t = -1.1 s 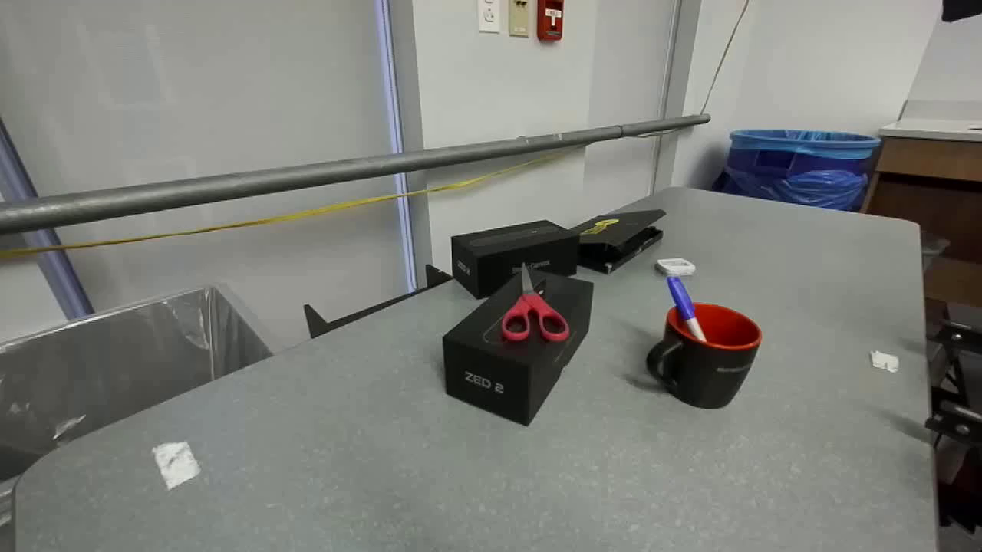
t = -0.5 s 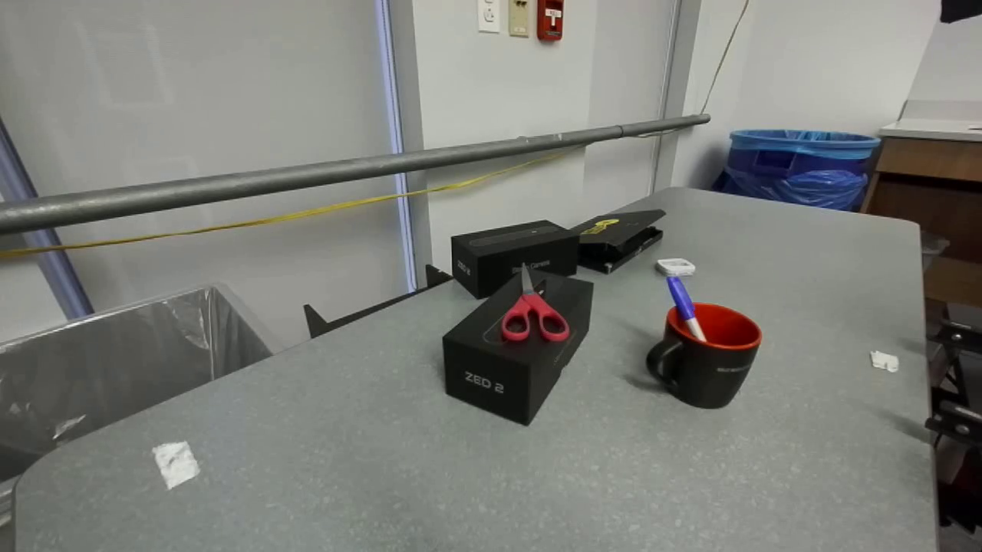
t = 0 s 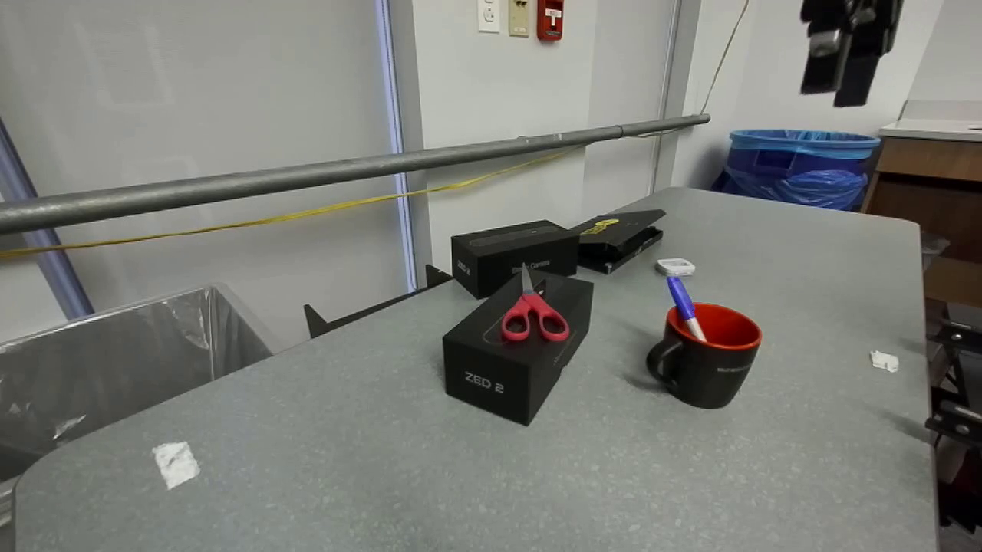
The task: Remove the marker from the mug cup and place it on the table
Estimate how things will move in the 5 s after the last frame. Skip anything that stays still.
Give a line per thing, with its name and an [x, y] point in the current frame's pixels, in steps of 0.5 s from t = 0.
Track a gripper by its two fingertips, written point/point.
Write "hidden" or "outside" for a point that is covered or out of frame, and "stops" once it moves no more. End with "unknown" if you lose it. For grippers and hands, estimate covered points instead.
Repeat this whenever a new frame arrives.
blue and white marker: [695, 328] [695, 328] [695, 328] [695, 328] [695, 328] [695, 328] [695, 328] [714, 284] [733, 241] [742, 215] [710, 263]
black robot gripper: [819, 90]/[850, 104] [744, 193]/[790, 182] [736, 198]/[779, 192] [686, 252]/[733, 239] [642, 300]/[691, 280] [649, 304]/[685, 288] [655, 308]/[678, 296] [680, 261]/[701, 252] [706, 214]/[723, 207] [720, 187]/[734, 183] [688, 241]/[701, 237]

